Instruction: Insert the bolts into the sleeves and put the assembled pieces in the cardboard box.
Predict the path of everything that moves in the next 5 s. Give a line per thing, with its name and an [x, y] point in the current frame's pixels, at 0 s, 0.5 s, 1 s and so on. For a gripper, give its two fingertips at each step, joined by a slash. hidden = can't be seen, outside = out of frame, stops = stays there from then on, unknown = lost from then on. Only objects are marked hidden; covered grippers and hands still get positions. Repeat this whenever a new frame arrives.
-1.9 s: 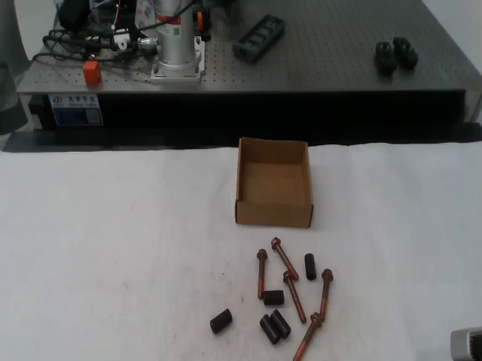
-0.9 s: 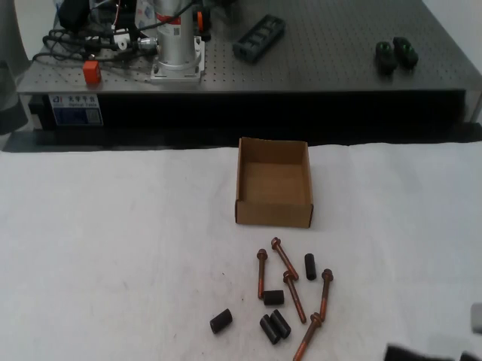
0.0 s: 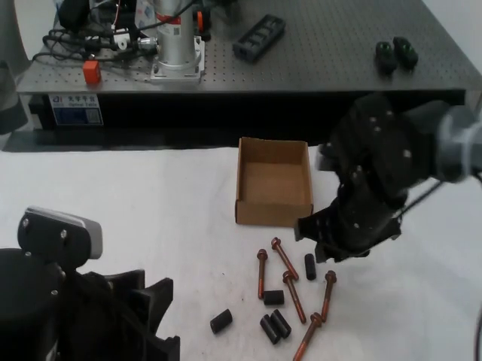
copper bolt: [328, 296] [328, 296] [333, 298] [360, 293] [438, 285] [473, 310] [473, 310] [464, 291] [420, 194] [393, 142] [371, 101]
black sleeve: [221, 321] [221, 321] [221, 321] [221, 321] [221, 321] [221, 321] [221, 323] [225, 309] [245, 231] [281, 195] [320, 171]
left gripper: [140, 274]/[169, 283] [147, 281]/[175, 290] [152, 290]/[178, 302] [168, 313]/[187, 331] [213, 303]/[228, 316] [212, 305]/[226, 315] [213, 312]/[227, 325] [219, 303]/[232, 317] [239, 227]/[250, 237] [278, 191]/[291, 200] [322, 165]/[337, 174]
right gripper: [319, 259]/[337, 259] [322, 286]/[340, 286] [328, 299]/[342, 299] [354, 288]/[364, 285] [426, 273]/[436, 261] [461, 305]/[472, 288] [461, 305]/[472, 288] [452, 285]/[464, 270] [410, 185]/[421, 178] [384, 125]/[395, 125] [362, 74]/[372, 83]

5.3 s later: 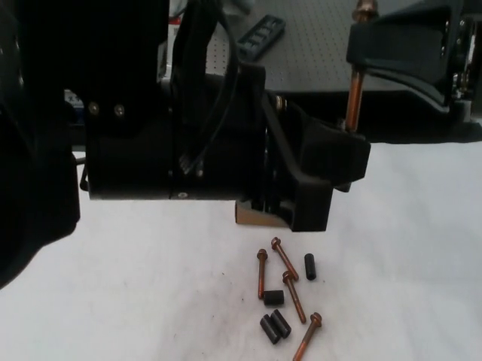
copper bolt: [357, 77] [354, 87] [340, 107] [319, 132] [306, 158] [296, 184] [300, 203] stops
black sleeve: [344, 156] [342, 148] [334, 134] [322, 117] [307, 147] [296, 176] [300, 199] [300, 203] stops
black sleeve: [310, 266] [310, 266] [310, 266] [310, 266] [310, 266] [310, 266] [310, 266] [310, 266] [310, 266] [310, 266] [321, 255]
left gripper: [349, 149]/[364, 158] [346, 142]/[359, 150] [336, 127]/[349, 134] [322, 108]/[336, 114] [304, 143]/[317, 146] [290, 177]/[303, 177] [286, 183]/[308, 179] [254, 93]/[278, 92] [205, 125]/[221, 135] [153, 193]/[159, 215] [158, 227]/[165, 248]
right gripper: [349, 44]/[359, 57] [348, 55]/[358, 68] [353, 54]/[365, 76] [360, 47]/[376, 81] outside outside outside [425, 311]/[429, 296] [375, 295]/[388, 285] [314, 275]/[336, 271] [314, 260]/[331, 259]

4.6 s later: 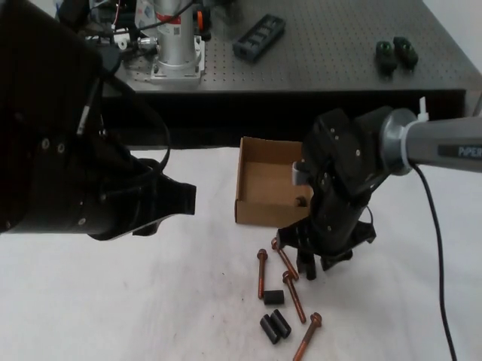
black sleeve: [310, 266] [324, 253] [365, 260] [424, 282] [447, 292] [417, 280] [374, 278] [315, 259] [295, 208] [296, 177] [302, 154]
copper bolt: [261, 273] [261, 273] [262, 273] [264, 274] [266, 276] [266, 216] [278, 147] [303, 116] [300, 111] [299, 110] [304, 129]
left gripper: [143, 207]/[147, 231] [162, 232]/[169, 252] [196, 247]/[208, 261] [239, 256]/[258, 262] [257, 270]/[276, 274] [260, 209]/[274, 213] [275, 135]/[285, 139] [302, 100]/[311, 106] [300, 93]/[309, 99] [298, 90]/[307, 96] [299, 97]/[312, 91]
right gripper: [301, 271]/[325, 268] [317, 257]/[332, 256] [357, 264]/[367, 260] [413, 284]/[421, 272] [433, 293]/[441, 279] [406, 282]/[414, 271] [365, 282]/[374, 273] [308, 264]/[317, 256] [286, 212]/[296, 205] [286, 181]/[296, 174] [291, 156]/[301, 150]

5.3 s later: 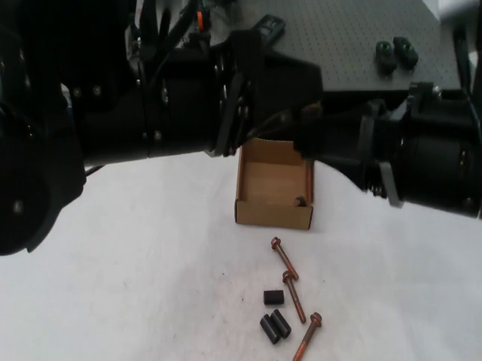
black sleeve: [309, 138] [292, 142] [267, 181] [261, 191] [261, 191] [261, 191] [261, 191] [261, 191] [261, 191] [261, 191] hidden
copper bolt: [310, 156] [292, 151] [267, 186] [261, 195] [261, 195] [261, 195] [261, 195] [261, 195] [261, 195] [261, 195] hidden
copper bolt: [285, 258] [285, 258] [285, 258] [285, 258] [285, 258] [285, 258] [284, 263] [355, 134] [438, 164] [447, 206] [471, 281]
left gripper: [299, 106]/[319, 83] [270, 122]/[283, 107] [243, 150]/[257, 141] [234, 160]/[248, 152] [231, 159]/[245, 151] [231, 159]/[245, 153] [209, 167]/[231, 193] [222, 223]/[220, 273] [247, 270]/[242, 313] [258, 260]/[256, 299] [255, 267]/[265, 290]
right gripper: [297, 139]/[307, 134] [284, 142]/[295, 138] [265, 186]/[279, 182] [265, 192]/[284, 191] [277, 225]/[296, 214] [273, 266]/[291, 256] [278, 262]/[289, 256] [347, 123]/[358, 118] [427, 142]/[438, 136] [436, 184]/[446, 179] [457, 259]/[468, 253]

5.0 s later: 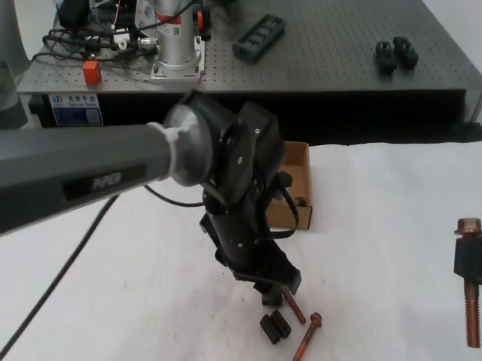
copper bolt: [471, 281] [471, 291] [471, 300] [437, 234] [395, 148] [359, 77] [351, 80] [349, 73] [348, 71] [335, 112] [303, 119]
black sleeve: [272, 299] [268, 299] [264, 299] [285, 265] [313, 222] [336, 189] [340, 184] [339, 168] [336, 153] [331, 142] [305, 105]
left gripper: [255, 267]/[265, 290] [258, 278]/[266, 298] [261, 288]/[266, 306] [284, 257]/[292, 272] [313, 216]/[323, 228] [338, 186]/[351, 196] [342, 181]/[355, 191] [342, 165]/[354, 174] [339, 149]/[351, 157] [333, 138]/[346, 145] [304, 101]/[318, 107]
right gripper: [457, 259]/[468, 253] [457, 268]/[468, 263] [457, 278]/[468, 272] [425, 209]/[435, 211] [385, 120]/[393, 133] [351, 47]/[359, 68] [343, 50]/[351, 71] [341, 39]/[348, 61] [341, 37]/[348, 59] [340, 44]/[345, 72] [371, 55]/[371, 90]

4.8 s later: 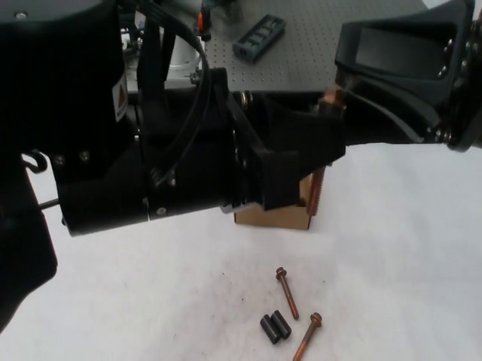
copper bolt: [322, 150] [273, 71] [276, 138] [276, 184] [280, 191] [281, 190] hidden hidden [281, 190] stops
black sleeve: [326, 135] [273, 60] [276, 132] [276, 182] [280, 188] [281, 187] hidden hidden hidden [281, 187] hidden
copper bolt: [288, 292] [288, 292] [288, 292] [288, 292] [288, 292] [288, 292] [288, 292] [288, 292] [299, 278] [429, 228] [472, 266]
left gripper: [328, 131]/[342, 138] [267, 57]/[283, 61] [269, 134]/[282, 134] [266, 173]/[286, 171] [259, 134]/[278, 132] [175, 139]/[196, 144] [122, 170]/[134, 206] [81, 203]/[83, 277] [96, 215]/[96, 290] [174, 314]/[234, 296] [235, 323]/[275, 311]
right gripper: [339, 46]/[343, 81] [418, 68]/[414, 104] outside outside outside [366, 259]/[381, 226] [329, 276]/[344, 253] [282, 296]/[297, 287] [293, 275]/[304, 270] [410, 210]/[420, 198] [458, 246]/[467, 239]

